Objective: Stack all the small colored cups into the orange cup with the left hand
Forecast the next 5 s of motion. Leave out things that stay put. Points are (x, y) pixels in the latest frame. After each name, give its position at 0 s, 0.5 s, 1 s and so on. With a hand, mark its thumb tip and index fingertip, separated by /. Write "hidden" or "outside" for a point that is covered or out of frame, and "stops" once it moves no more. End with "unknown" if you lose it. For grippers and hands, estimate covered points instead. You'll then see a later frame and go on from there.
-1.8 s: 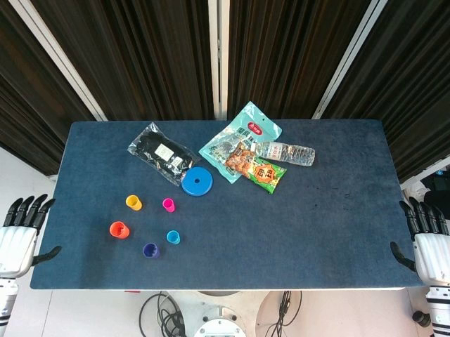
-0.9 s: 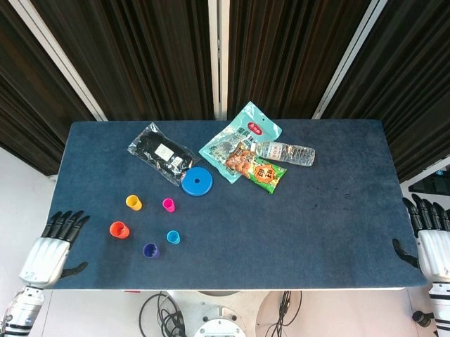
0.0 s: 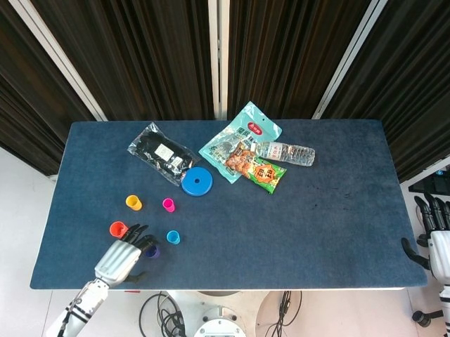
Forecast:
purple cup: (151, 251) (151, 251) (151, 247) (120, 234) (112, 232) (113, 227) (115, 225) (118, 227) stops
left robot hand: (146, 274)/(157, 242) (148, 263)/(156, 241) (148, 257)/(154, 238) (120, 242)/(123, 224) (112, 240)/(114, 223) (113, 236)/(116, 218) (115, 234)/(117, 216) (119, 224)/(122, 196) (124, 214)/(128, 183) (129, 209)/(132, 186) (131, 207)/(134, 191)
right robot hand: (404, 239)/(416, 197) (408, 239)/(422, 198) (411, 239)/(428, 198) (410, 239)/(426, 198) (409, 239)/(425, 199) (408, 239)/(424, 198) (409, 239)/(425, 199) (408, 238)/(425, 198) (410, 238)/(427, 198) (413, 241)/(431, 200) (413, 242)/(431, 201)

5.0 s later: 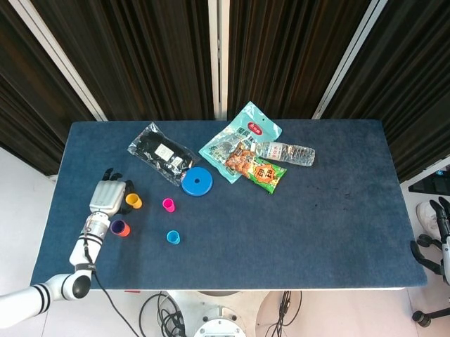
yellow cup: (134, 201) (120, 206) (109, 215) (108, 223) (114, 226) (115, 226) (115, 226) (115, 226) (115, 226) (115, 226) hidden
light blue cup: (174, 237) (174, 237) (174, 237) (174, 237) (174, 237) (174, 237) (174, 237) (174, 237) (174, 237) (174, 236) (137, 219)
left robot hand: (131, 207)/(134, 191) (118, 214)/(118, 197) (108, 222)/(107, 205) (107, 231)/(107, 214) (113, 232)/(116, 200) (144, 242)/(153, 211) (167, 252)/(181, 227) (168, 245)/(177, 228) (169, 244)/(179, 228) (172, 243)/(180, 227) (137, 227)/(141, 210)
right robot hand: (413, 242)/(431, 201) (407, 240)/(424, 199) (403, 239)/(418, 198) (397, 239)/(410, 198) (397, 240)/(411, 199) (399, 239)/(412, 198) (403, 239)/(418, 198) (406, 241)/(422, 200) (405, 240)/(420, 200) (406, 241)/(421, 201) (401, 239)/(416, 197)

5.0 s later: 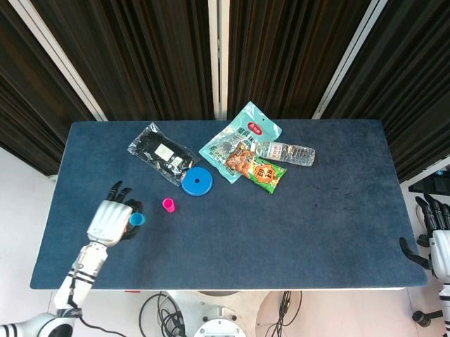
light blue cup: (137, 219) (107, 224) (111, 225) (115, 226) hidden (115, 226) stops
pink cup: (169, 205) (169, 205) (169, 205) (169, 205) (169, 205) (169, 205) (169, 205) (169, 205) (168, 204) (134, 206) (107, 220)
left robot hand: (137, 227)/(141, 210) (109, 232)/(109, 214) (113, 229)/(114, 204) (121, 225)/(124, 193) (146, 215)/(153, 185) (160, 213)/(167, 189) (167, 213)/(172, 194) (169, 212)/(173, 196) (168, 211)/(171, 195) (137, 213)/(135, 198) (109, 228)/(105, 213)
right robot hand: (401, 239)/(416, 197) (395, 237)/(409, 196) (397, 237)/(410, 196) (398, 237)/(411, 197) (401, 238)/(415, 197) (405, 238)/(419, 198) (404, 238)/(418, 198) (404, 237)/(418, 197) (405, 238)/(419, 197) (399, 237)/(412, 196) (395, 239)/(407, 198)

